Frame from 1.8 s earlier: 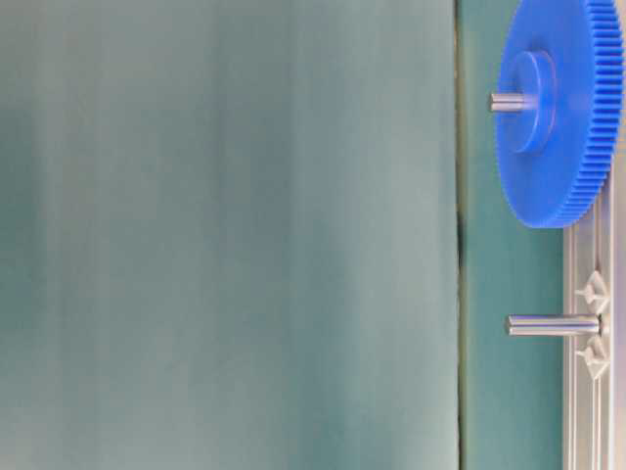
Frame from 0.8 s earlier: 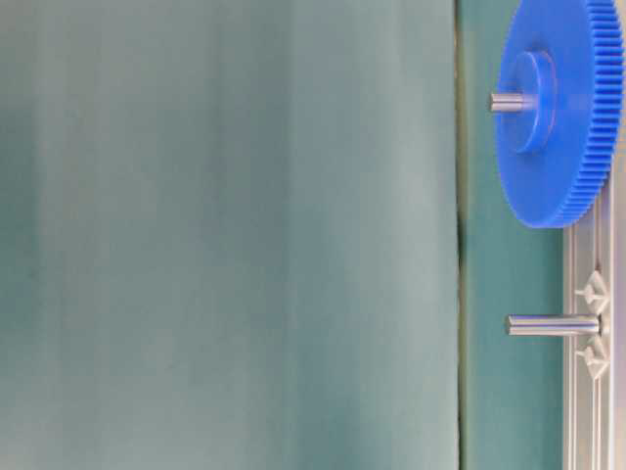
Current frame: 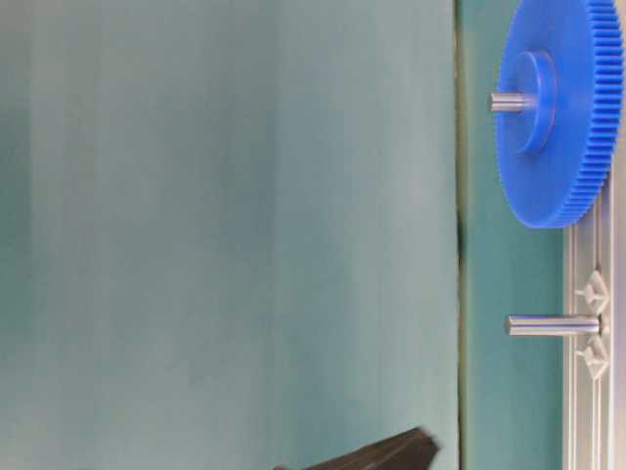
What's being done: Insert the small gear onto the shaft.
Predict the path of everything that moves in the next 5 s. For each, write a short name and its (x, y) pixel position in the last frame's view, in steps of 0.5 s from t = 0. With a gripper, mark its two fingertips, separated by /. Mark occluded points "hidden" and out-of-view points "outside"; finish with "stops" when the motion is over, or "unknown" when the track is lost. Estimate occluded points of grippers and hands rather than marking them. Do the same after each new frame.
black robot gripper: (437, 447)/(427, 437) (520, 423)/(512, 412) (593, 407)/(589, 396) (624, 389)/(624, 379) (624, 366)/(624, 356) (624, 363)/(624, 351) (624, 364)/(624, 351) (624, 365)/(624, 348) (624, 373)/(624, 346) (624, 380)/(624, 344) (624, 382)/(624, 341)

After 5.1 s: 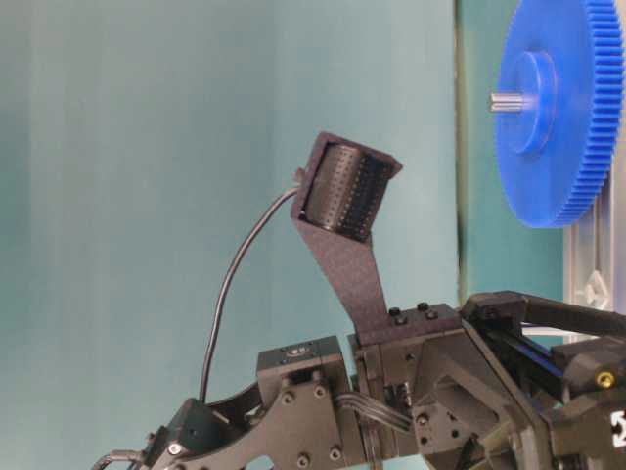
small blue gear: hidden hidden hidden hidden hidden hidden (620, 360) (513, 371) (421, 374) (365, 353) (357, 331)
black robot gripper: (624, 382)/(624, 341) (624, 372)/(624, 339) (624, 367)/(624, 338) (624, 365)/(624, 339) (624, 362)/(624, 340) (624, 373)/(624, 350) (624, 379)/(615, 354) (503, 386)/(485, 360) (404, 383)/(390, 362) (350, 358)/(340, 343) (345, 332)/(334, 321)

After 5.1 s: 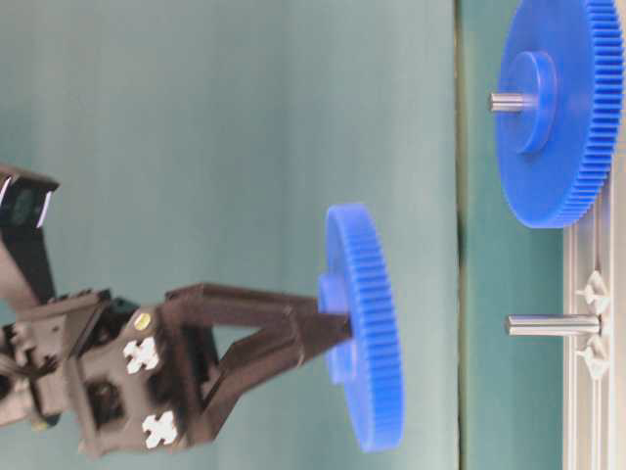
small blue gear: (363, 327) (417, 321) (457, 323) (483, 325) (504, 328) (510, 334) (508, 334) (506, 330) (505, 330) (505, 329) (525, 328)
black robot gripper: (351, 327)/(340, 316) (408, 321)/(396, 312) (450, 322)/(435, 313) (477, 324)/(461, 315) (499, 326)/(482, 318) (507, 330)/(490, 322) (505, 331)/(489, 323) (502, 330)/(486, 322) (501, 332)/(484, 320) (501, 332)/(483, 318) (521, 331)/(498, 315)

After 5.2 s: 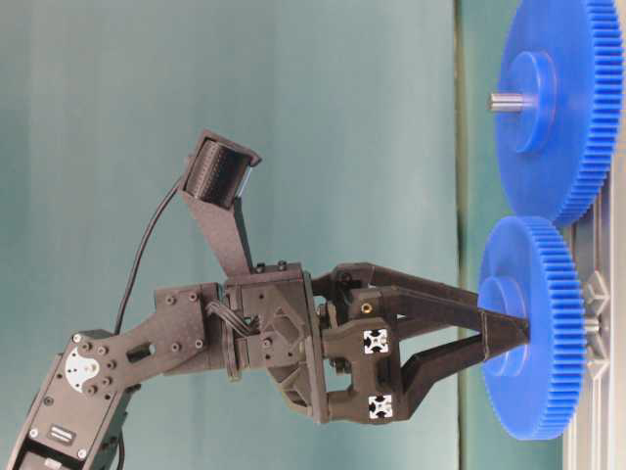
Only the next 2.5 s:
small blue gear: (532, 328) (532, 327) (557, 328) stops
black robot gripper: (528, 331)/(504, 313) (520, 337)/(492, 316) (502, 353)/(465, 326) (448, 325)/(418, 303) (367, 319)/(346, 300) (309, 334)/(297, 314)

